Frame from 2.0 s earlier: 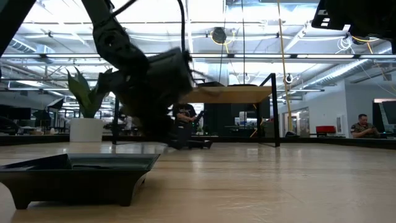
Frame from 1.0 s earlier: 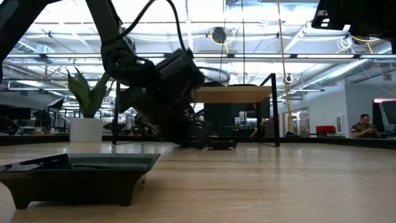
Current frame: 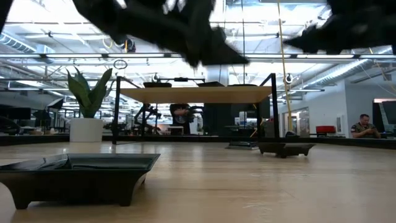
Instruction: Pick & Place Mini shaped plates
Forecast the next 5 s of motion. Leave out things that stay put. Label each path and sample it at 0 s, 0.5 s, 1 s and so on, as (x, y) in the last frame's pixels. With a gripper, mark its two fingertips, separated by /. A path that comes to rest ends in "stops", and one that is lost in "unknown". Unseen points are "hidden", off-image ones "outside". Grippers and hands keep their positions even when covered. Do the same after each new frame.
black square mini plate: (243, 146) (243, 146) (243, 146) (241, 146) (239, 146) (235, 126) (232, 102) (236, 69) (236, 62) (237, 56) (221, 35)
robot's left gripper: (249, 64)/(249, 64) (190, 30)/(191, 30) (184, 45)/(187, 39) (184, 49)/(187, 43) (184, 50)/(187, 43) (184, 51)/(187, 45) (184, 51)/(187, 45) (185, 44)/(182, 52) (224, 47)/(226, 58) (230, 37)/(232, 45) (223, 32)/(223, 33)
robot's right gripper: (291, 38)/(285, 40) (265, 102)/(262, 104) (245, 135)/(250, 134) (243, 148)/(248, 144) (245, 152)/(248, 149) (240, 143)/(242, 143) (236, 95)/(234, 102) (244, 58)/(237, 71) (250, 46)/(240, 61) stops

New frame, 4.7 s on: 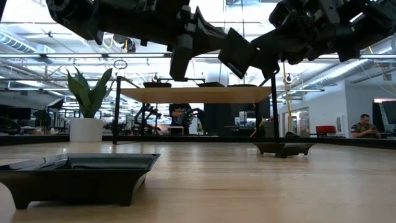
black square mini plate: (237, 53) (211, 24) (204, 32) (209, 67) (210, 76) (211, 83) stops
black square mini plate: (285, 149) (285, 149) (285, 149) (285, 149) (285, 149) (285, 149) (285, 149) (285, 149) (281, 144) (263, 116) (245, 89)
robot's left gripper: (231, 39)/(231, 40) (208, 9)/(208, 10) (204, 15)/(204, 15) (202, 71)/(202, 71) (205, 74)/(206, 73) (204, 56)/(209, 52) (210, 1)/outside (195, 12)/(199, 7) (184, 6)/outside outside outside
robot's right gripper: (250, 45)/(240, 60) (252, 53)/(242, 66) (256, 63)/(244, 72) (261, 51)/(248, 60) (262, 53)/(249, 62) (262, 55)/(250, 64) (286, 121)/(268, 118) (274, 143)/(260, 140) (276, 146)/(266, 144) (272, 150)/(270, 149) (257, 112)/(257, 112)

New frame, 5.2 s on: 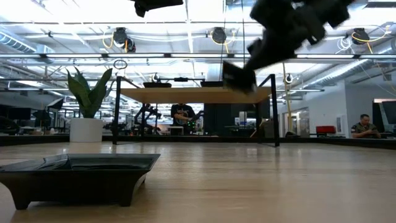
black square mini plate: (238, 78) (212, 52) (211, 72) (211, 78) (212, 83) stops
black square mini plate: hidden hidden hidden hidden hidden hidden hidden hidden (0, 152) (5, 152) (8, 152)
robot's left gripper: outside (181, 1)/outside (180, 5)/outside (180, 5)/outside (162, 20)/(159, 12) outside outside outside outside outside outside
robot's right gripper: (243, 77)/(243, 77) (218, 44)/(218, 44) (216, 72)/(216, 72) (218, 74)/(218, 75) (218, 62)/(218, 66) outside outside outside outside stops

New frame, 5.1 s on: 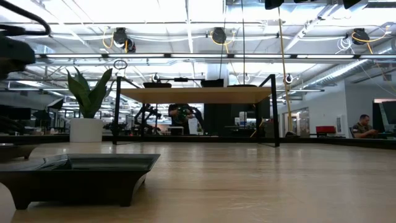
black square mini plate: (9, 152) (9, 152) (34, 140) (117, 84) (197, 25) (216, 21) (217, 20) (218, 20) (218, 20) (217, 34) (213, 57)
robot's left gripper: outside outside outside (132, 67)/(132, 67) (198, 16)/(198, 16) (210, 22)/(210, 22) (208, 16)/(208, 16) (212, 10)/(216, 9) outside outside outside
robot's right gripper: outside outside outside (249, 5)/(241, 12) (226, 26)/(227, 29) (225, 25)/(227, 30) (225, 28)/(226, 29) (226, 27)/(226, 27) (226, 26)/(226, 26) (222, 36)/(222, 36) (220, 63)/(220, 63)

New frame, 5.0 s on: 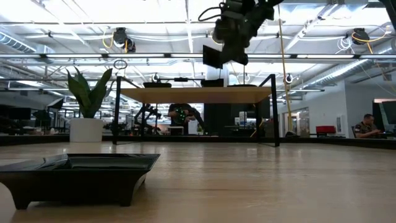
black square mini plate: (213, 57) (215, 70) (215, 71) (214, 69) (211, 67) (210, 69) (210, 74) (209, 80) stops
robot's left gripper: outside outside outside outside outside outside outside outside outside (152, 3)/outside (156, 8)/(179, 4)
robot's right gripper: (220, 63)/(220, 63) (222, 74)/(222, 74) (223, 77)/(223, 77) (220, 71)/(220, 71) (221, 69)/(221, 69) (217, 70)/(217, 70) (219, 76)/(219, 77) (213, 71)/(215, 74) (213, 55)/(215, 59) (215, 71)/(214, 71) (209, 78)/(209, 78)

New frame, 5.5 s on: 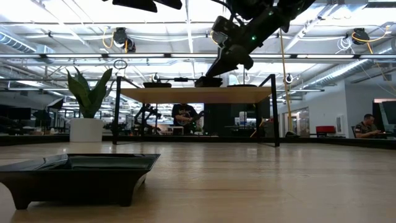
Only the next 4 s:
black square mini plate: (75, 178) (75, 178) (75, 178) (72, 179) (67, 180) (138, 79) (197, 16) (206, 45) (210, 72)
robot's left gripper: (158, 9)/(181, 5) (175, 17)/(190, 4) (144, 124)/(105, 117) (134, 166)/(87, 172) (103, 172)/(91, 171) (158, 56)/(157, 55) (188, 17)/(188, 17) (202, 56)/(202, 55) (204, 72)/(204, 72)
robot's right gripper: (207, 76)/(207, 76) (209, 79)/(209, 79) (217, 9)/(217, 10) (222, 4)/(222, 5) (224, 15)/(224, 16) (226, 11)/(226, 12) outside outside outside

